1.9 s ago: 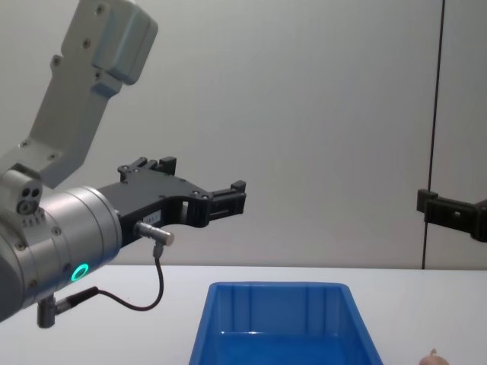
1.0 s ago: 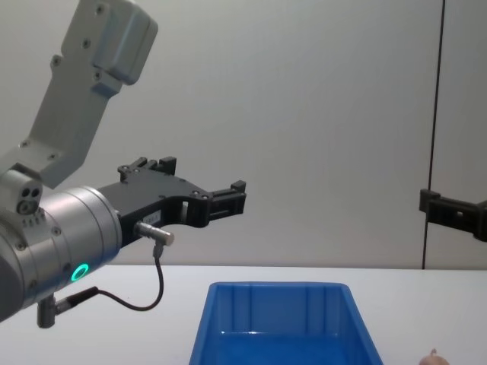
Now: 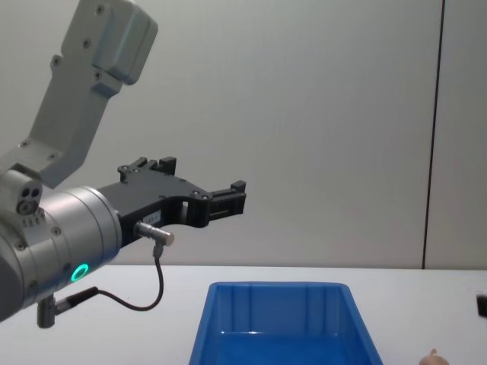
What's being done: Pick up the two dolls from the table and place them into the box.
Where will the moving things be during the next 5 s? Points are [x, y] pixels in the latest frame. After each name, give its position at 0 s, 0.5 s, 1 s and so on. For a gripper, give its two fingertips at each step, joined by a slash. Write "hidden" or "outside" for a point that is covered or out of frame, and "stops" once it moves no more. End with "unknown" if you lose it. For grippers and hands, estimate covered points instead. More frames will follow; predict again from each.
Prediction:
brown toy lion: hidden hidden hidden hidden [485, 348] [480, 305] [446, 270] [367, 257] hidden hidden hidden
right gripper: [481, 306]/[485, 287] [483, 343]/[485, 325] outside outside outside [485, 325]/[485, 313] [437, 281]/[460, 270] [358, 271]/[384, 259] [290, 296]/[332, 275] [288, 302]/[341, 279] [337, 313]/[393, 291]

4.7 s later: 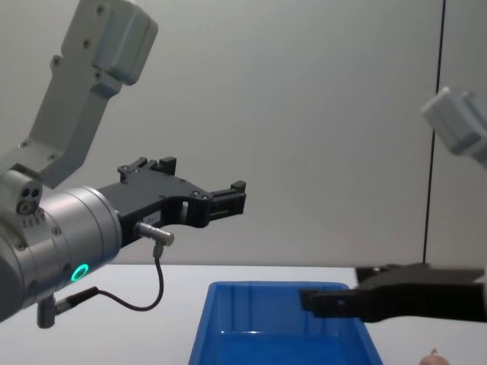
pink toy pig: [435, 360] [435, 360] [435, 360] [435, 360] [433, 360] [430, 357] [409, 335] [376, 299] [343, 263] [294, 348] [293, 348]
right gripper: [305, 300]/[361, 277] [357, 322]/[414, 301] [396, 342]/[452, 325] [412, 356]/[466, 350] [426, 363]/[471, 363] [435, 363]/[463, 363] [415, 343]/[437, 340] [375, 305]/[399, 299] [335, 268]/[361, 257] [320, 287]/[367, 270] [366, 275]/[417, 255]

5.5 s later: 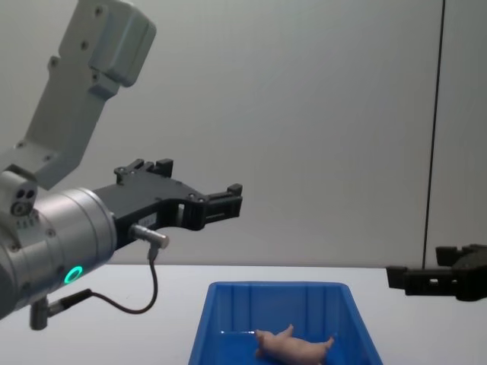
blue toy figure: hidden hidden hidden hidden hidden hidden hidden hidden [167, 311] [201, 326] [235, 341]
left gripper: [166, 168]/[236, 197] [132, 203]/[201, 236] [90, 273]/[157, 309] [74, 327]/[139, 363] [79, 357]/[143, 363] outside outside [122, 335]/[140, 339] [155, 276]/[180, 291] [178, 242]/[217, 268] [201, 208]/[254, 245]
right gripper: [392, 277]/[441, 256] [400, 278]/[448, 256] stops

